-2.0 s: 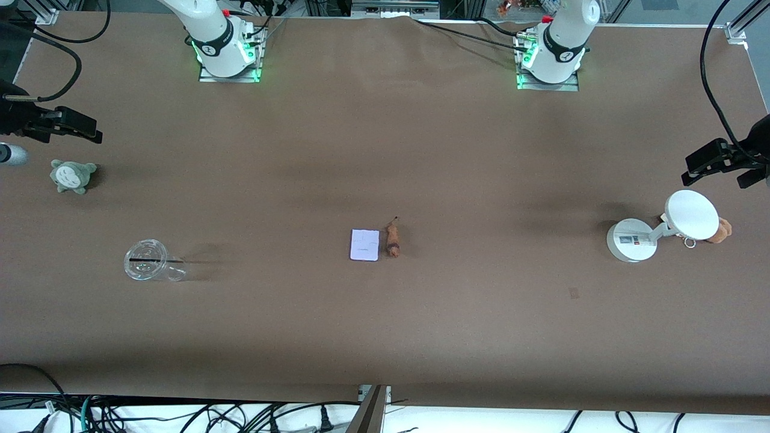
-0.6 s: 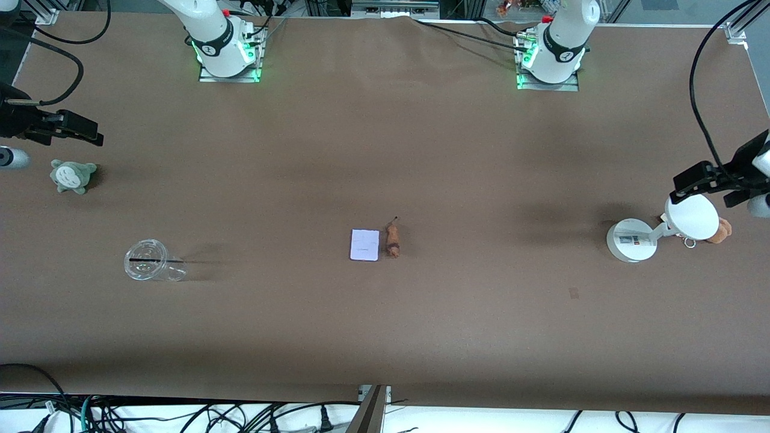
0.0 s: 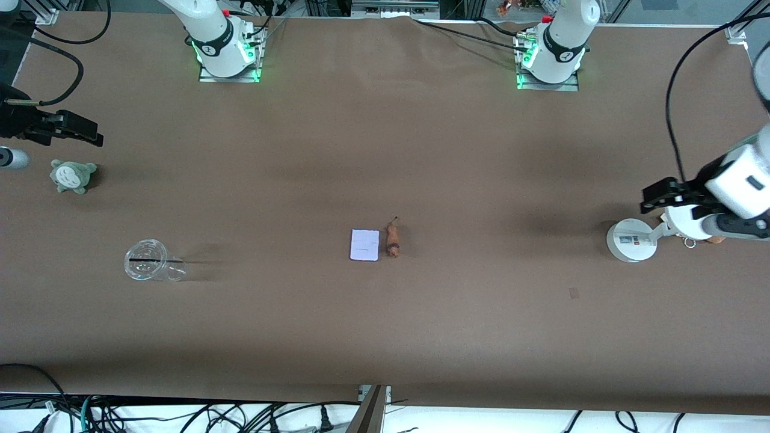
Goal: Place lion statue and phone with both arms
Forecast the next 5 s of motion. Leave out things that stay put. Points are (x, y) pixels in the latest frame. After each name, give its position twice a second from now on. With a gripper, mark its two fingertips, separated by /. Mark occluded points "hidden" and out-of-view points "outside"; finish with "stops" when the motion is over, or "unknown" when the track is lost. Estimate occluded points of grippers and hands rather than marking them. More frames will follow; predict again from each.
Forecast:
small brown lion statue: (392, 239) (392, 239) (392, 239) (392, 239) hidden hidden hidden hidden hidden hidden (563, 267)
robot's left gripper: (642, 209)/(689, 214) (550, 209)/(593, 209) (470, 227)/(508, 222) (404, 243)/(438, 236) (383, 249)/(415, 243) (376, 244)/(406, 239) (386, 244)/(398, 242) (390, 249)/(402, 247) (425, 273)/(438, 273) (514, 276)/(527, 279) (571, 260)/(584, 265)
robot's right gripper: (52, 141)/(100, 142) (52, 141)/(99, 142) (52, 141)/(99, 142) (51, 142)/(99, 142) (51, 142)/(99, 142) (51, 142)/(98, 142) (51, 142)/(98, 143) (51, 142)/(98, 143) (53, 149)/(100, 150) (88, 175)/(132, 175) (230, 223)/(268, 225)

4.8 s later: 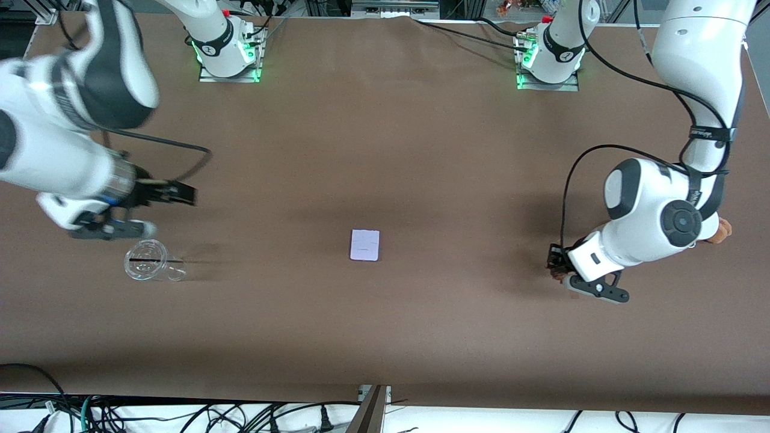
small brown lion statue: (561, 269) (566, 265) (572, 260) (577, 256) stops
lavender folded phone: (365, 245) (365, 245) (365, 245) (365, 245) (365, 245) (363, 246) (346, 258) (302, 274) (242, 275) (218, 273) (214, 272)
robot's left gripper: (550, 264)/(563, 269) (582, 259)/(595, 264) (575, 260)/(587, 264) (572, 259)/(584, 262) (570, 256)/(596, 263) (574, 255)/(608, 264) (601, 245)/(640, 254) (628, 236)/(673, 244) (680, 203)/(734, 208) (667, 197)/(719, 204) (672, 166)/(730, 173)
robot's right gripper: (150, 202)/(192, 202) (298, 233)/(333, 237) (342, 238)/(373, 242) (348, 239)/(379, 242) (351, 239)/(381, 242) (353, 240)/(379, 242) (342, 250)/(369, 252) (286, 269)/(315, 269) (220, 268)/(250, 267) (201, 264)/(231, 263) (198, 264)/(227, 264)

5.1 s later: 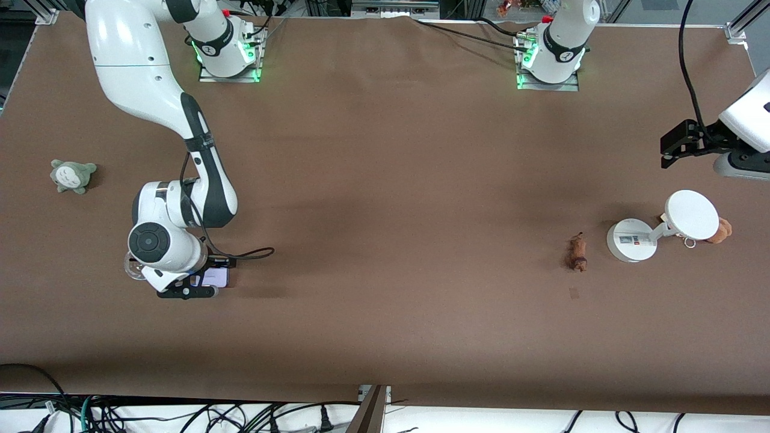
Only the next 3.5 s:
robot's right gripper: (198, 265)/(227, 265) (200, 267)/(228, 267) (196, 272)/(229, 272) (165, 260)/(204, 260) (100, 217)/(143, 217) (67, 167)/(112, 168) (54, 133)/(105, 130) (54, 124)/(102, 122)

